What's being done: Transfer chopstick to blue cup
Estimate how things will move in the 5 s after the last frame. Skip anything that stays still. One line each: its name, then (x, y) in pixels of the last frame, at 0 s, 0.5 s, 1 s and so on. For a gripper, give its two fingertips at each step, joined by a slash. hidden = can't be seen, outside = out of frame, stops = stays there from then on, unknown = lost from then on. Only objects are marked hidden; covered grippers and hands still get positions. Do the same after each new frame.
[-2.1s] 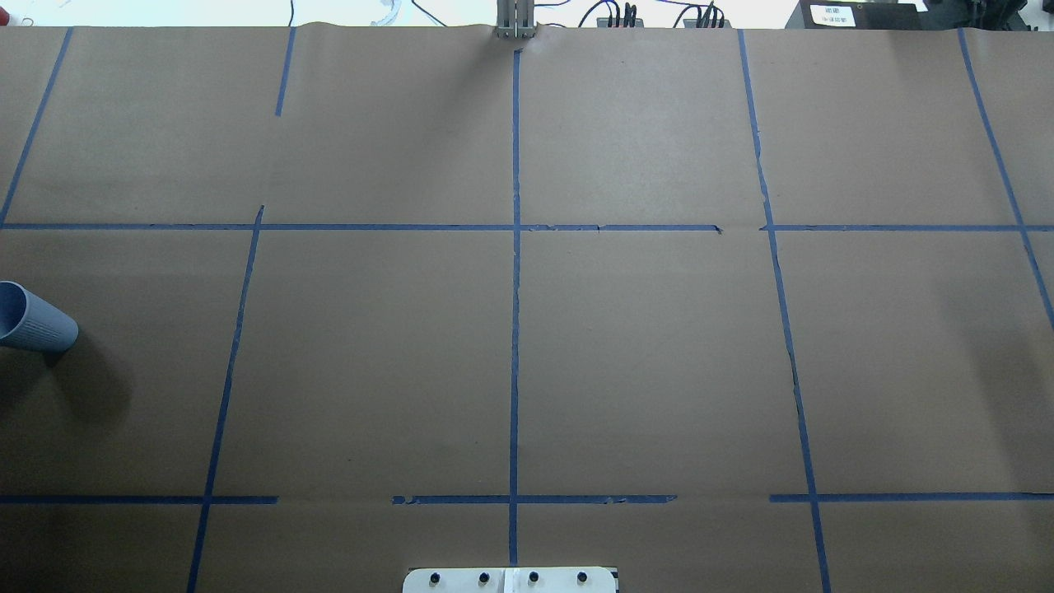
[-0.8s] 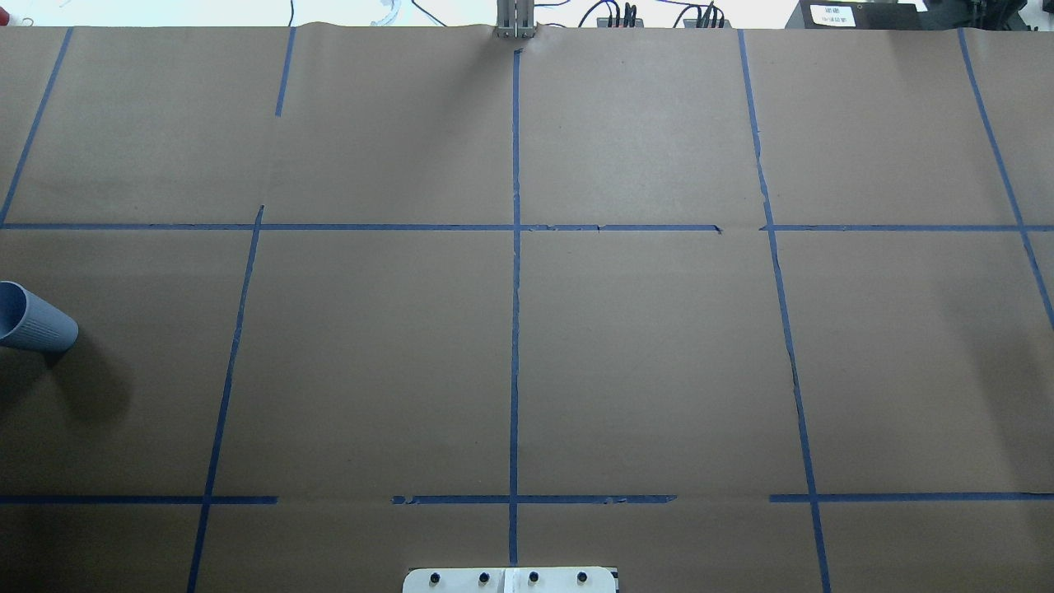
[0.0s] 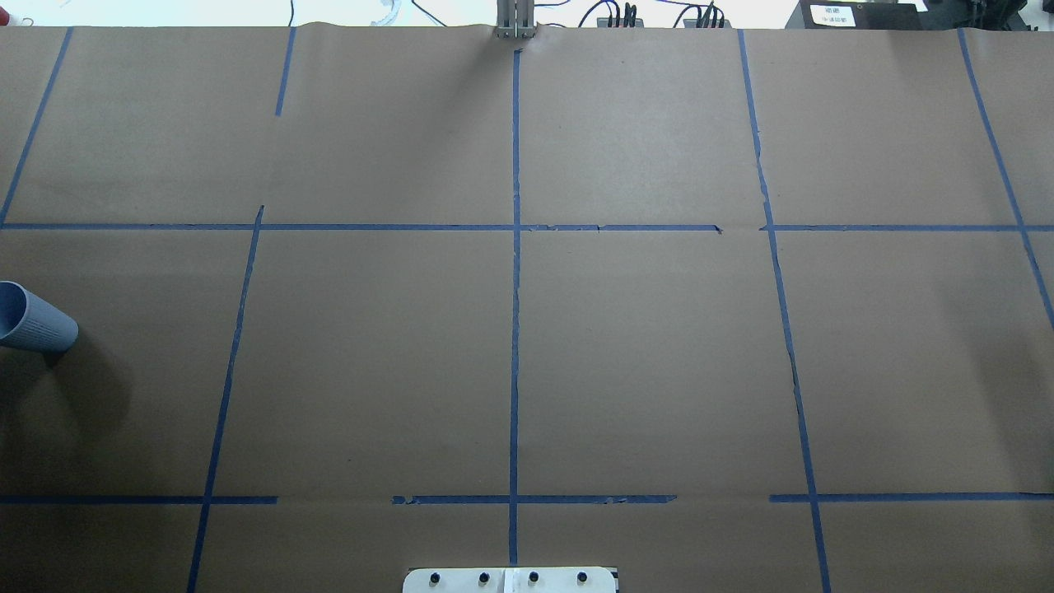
blue cup: (33, 318) (33, 318) (73, 300) (118, 280) (228, 281) (445, 317) (514, 334) stops
robot's left gripper: outside outside outside/(13, 321) (66, 278)/(69, 278) (315, 292)/(318, 291) (468, 333)/(472, 333) (483, 345)/(488, 344) (478, 345)/(507, 340) (446, 338)/(511, 324) (433, 331)/(499, 316) (432, 331)/(498, 316)

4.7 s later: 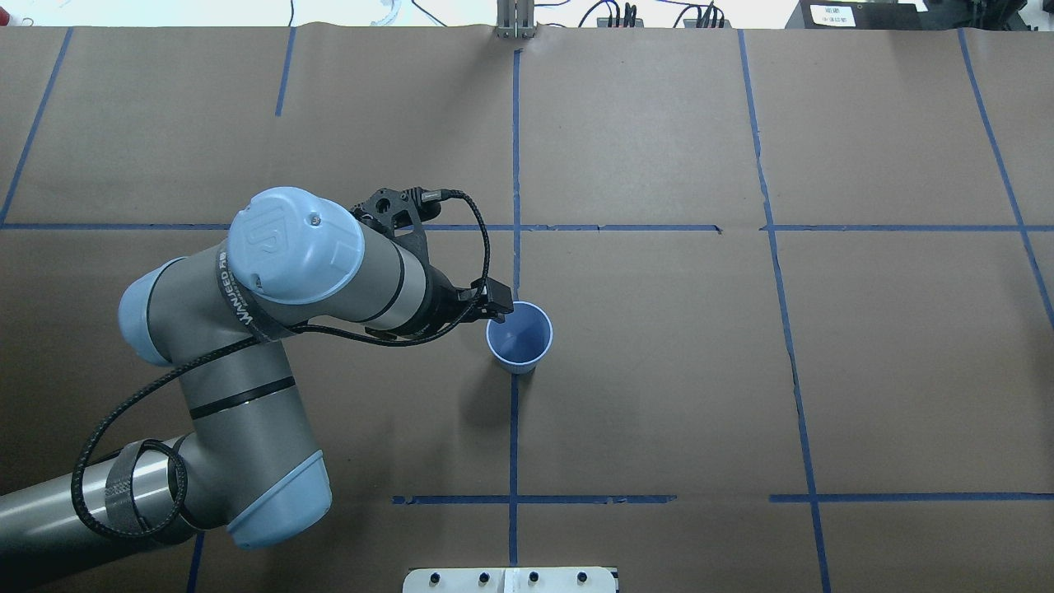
pink chopstick: hidden hidden hidden hidden hidden hidden (1018, 224) (761, 282) (598, 319) (553, 318) (537, 321)
robot's left gripper: (432, 331)/(498, 316) (432, 331)/(498, 316) (430, 332)/(496, 317) (427, 334)/(492, 318) (426, 333)/(491, 317) (399, 319)/(465, 300) (364, 293)/(430, 272) (358, 283)/(424, 261) stops
robot's right gripper: outside outside outside outside outside outside (1052, 224)/outside (765, 281)/(772, 286) (602, 318)/(609, 323) (557, 319)/(563, 324) (534, 318)/(542, 324)

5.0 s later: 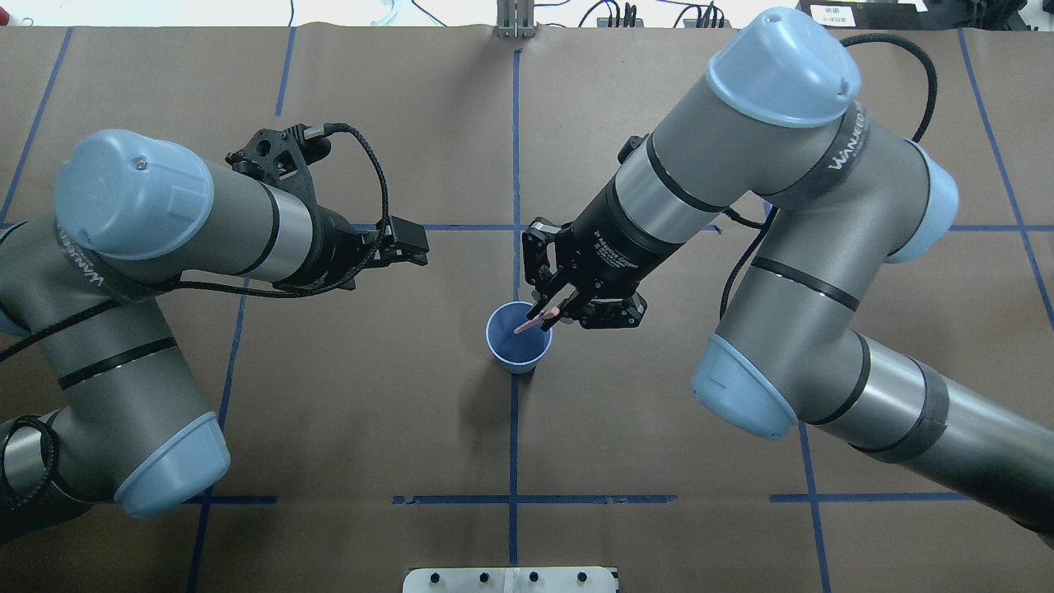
pink chopstick: (537, 321) (518, 358) stops
robot's left gripper: (356, 281)/(421, 258) (354, 283)/(419, 261) (319, 297)/(384, 277) (205, 303)/(272, 299) (1, 263)/(71, 273) outside outside outside outside outside outside
robot's right gripper: (534, 317)/(542, 325) (523, 304)/(555, 330) (601, 238)/(664, 293) (792, 232)/(855, 267) (1041, 251)/outside outside outside outside outside outside outside

